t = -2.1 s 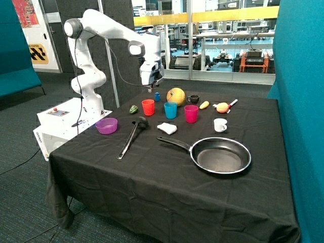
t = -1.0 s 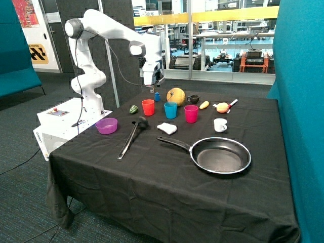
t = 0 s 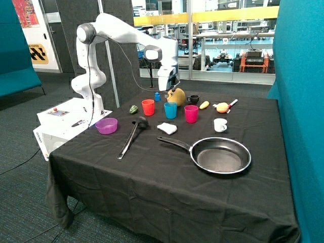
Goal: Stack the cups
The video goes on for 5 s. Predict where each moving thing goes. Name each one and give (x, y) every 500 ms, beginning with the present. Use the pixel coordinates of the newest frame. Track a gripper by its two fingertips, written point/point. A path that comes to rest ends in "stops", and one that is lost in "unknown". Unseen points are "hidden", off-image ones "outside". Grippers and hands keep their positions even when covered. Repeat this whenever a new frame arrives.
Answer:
gripper: (168, 97)/(174, 92) (176, 100)/(182, 95) (183, 100)/(184, 98) (185, 102)/(186, 100) (186, 105)/(188, 103) (187, 108)/(190, 105) (188, 109)/(190, 107) (189, 111)/(191, 109) (189, 113)/(191, 111) (190, 114)/(192, 112) (191, 114)/(191, 114)

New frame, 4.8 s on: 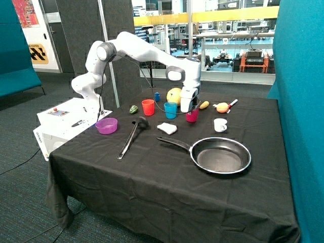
pink plastic cup: (192, 113) (192, 113) (191, 110) (187, 103) (182, 97) (177, 92) (172, 91) (169, 93) (166, 94) stops
gripper: (191, 114)/(191, 113) (191, 114)/(191, 113) (190, 110)/(190, 110) (186, 102)/(186, 102) (181, 96)/(181, 96) (175, 91)/(176, 91) (170, 90)/(170, 90) (166, 92)/(166, 91) (164, 94)/(164, 94) stops

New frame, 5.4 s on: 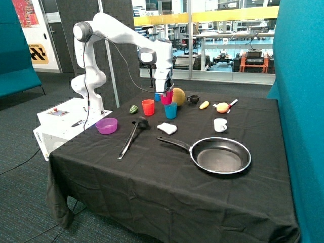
pink plastic cup: (167, 97) (167, 98) (169, 97) (170, 98) (171, 99) (170, 101) (170, 104) stops
gripper: (166, 96)/(166, 96) (166, 97)/(166, 97) (168, 96)/(168, 96) (170, 96)/(170, 96) (170, 98)/(170, 98) (169, 100)/(169, 100) (169, 103)/(169, 103) stops

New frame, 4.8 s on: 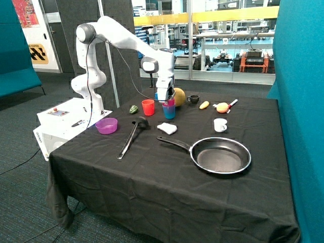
gripper: (167, 104)/(167, 104) (167, 104)/(167, 103) (167, 103)/(169, 98) (165, 100)/(167, 95) (160, 98)/(162, 93) (155, 96)/(157, 93) (149, 96)/(151, 93) (145, 97)/(146, 95) (143, 100)/(144, 98) (143, 102)/(145, 99) (145, 103)/(147, 100)

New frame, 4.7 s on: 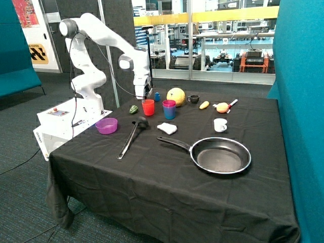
red plastic cup: (148, 107) (148, 107) (148, 107) (148, 107) (148, 107) (148, 107) (149, 107) (150, 107) (150, 105) (151, 101) (153, 98)
gripper: (144, 102)/(146, 100) (146, 104)/(147, 101) (147, 105)/(148, 102) (146, 106)/(148, 103) (146, 107)/(148, 105) (147, 107)/(148, 106) (148, 107)/(149, 107) (149, 107)/(149, 107) (150, 105)/(150, 105) (151, 101)/(151, 101) (153, 97)/(153, 97)

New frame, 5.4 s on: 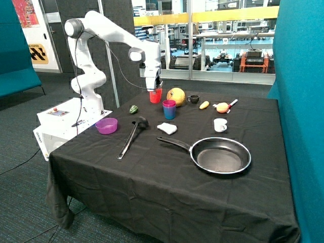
red plastic cup: (155, 95) (158, 91) (161, 90) (164, 89) (166, 91) (168, 92) (168, 94) (168, 97) (167, 99) stops
gripper: (155, 94)/(155, 94) (158, 89)/(159, 89) (162, 86)/(162, 86) (164, 87)/(164, 87) (166, 89)/(166, 89) (168, 90)/(168, 90) (168, 92)/(168, 92) (167, 95)/(168, 95) (167, 97)/(167, 97) (167, 98)/(167, 98) (168, 100)/(168, 100)

